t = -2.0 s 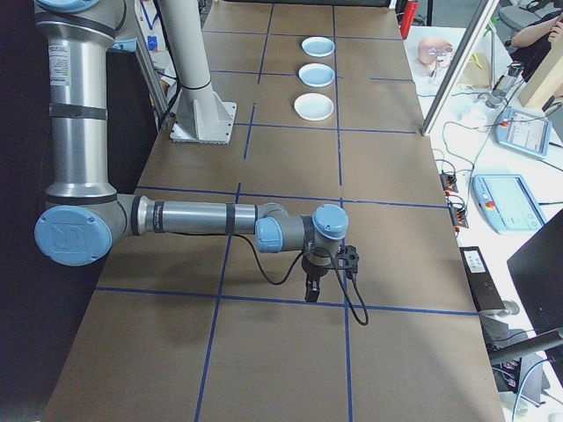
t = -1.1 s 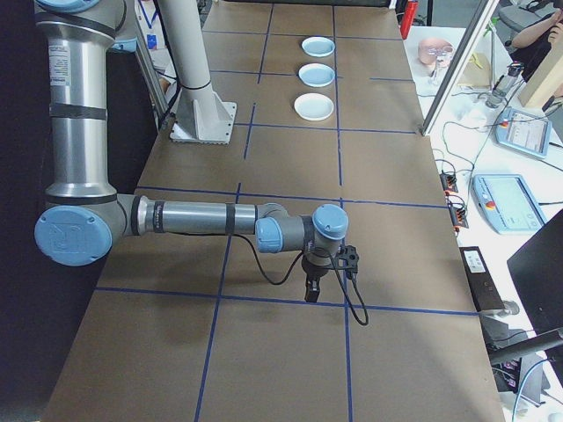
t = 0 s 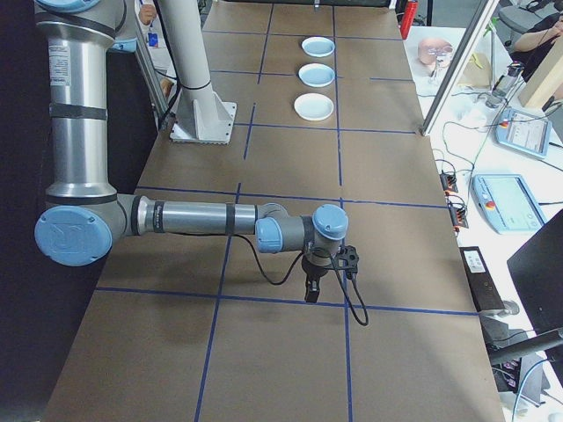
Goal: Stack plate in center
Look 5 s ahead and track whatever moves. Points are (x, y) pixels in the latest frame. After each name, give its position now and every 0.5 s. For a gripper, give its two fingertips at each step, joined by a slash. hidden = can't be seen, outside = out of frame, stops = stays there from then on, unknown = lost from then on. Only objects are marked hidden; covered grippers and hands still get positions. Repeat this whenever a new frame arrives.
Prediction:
pale blue plate: (318, 47) (318, 47) (318, 47) (317, 46) (316, 45) (317, 43) (322, 37) (327, 30) (324, 43) (320, 59) (318, 67)
right gripper: (317, 7)/(317, 4) (318, 20)/(318, 16) (319, 34)/(319, 29) (319, 40)/(319, 36) (317, 37)/(317, 35) (316, 34)/(316, 33) (321, 29)/(321, 27) (325, 24)/(325, 21) (322, 36)/(322, 33) (318, 51)/(318, 49) (316, 58)/(316, 56)

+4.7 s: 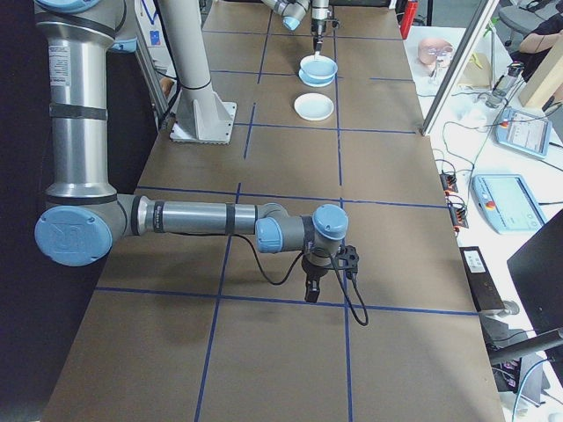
right gripper: (317, 57)/(317, 55) (316, 59)/(316, 57) (314, 60)/(314, 58) (314, 61)/(314, 59) (315, 61)/(315, 58) (316, 61)/(316, 57) (318, 61)/(318, 55) (321, 74)/(321, 68) (316, 84)/(316, 77) (310, 93)/(310, 87) (308, 97)/(308, 92)

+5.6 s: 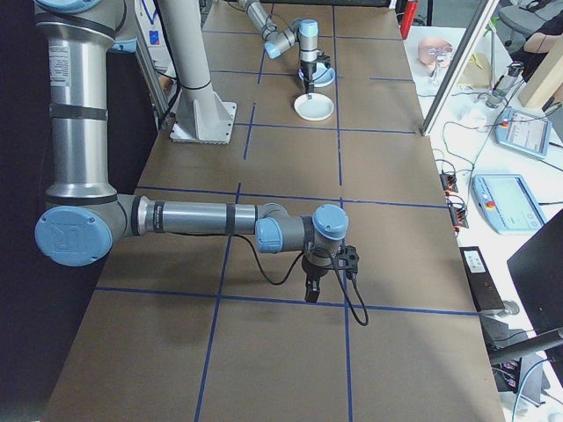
white plate: (313, 106) (320, 96) (327, 86) (332, 76) (331, 65) (327, 63) (324, 61) (322, 63) (320, 66) stops
right gripper: (309, 98)/(309, 95) (316, 88)/(316, 84) (322, 77)/(322, 74) (328, 66)/(328, 63) (327, 54)/(327, 51) (325, 52)/(325, 49) (322, 51)/(322, 48) (320, 52)/(320, 50) stops

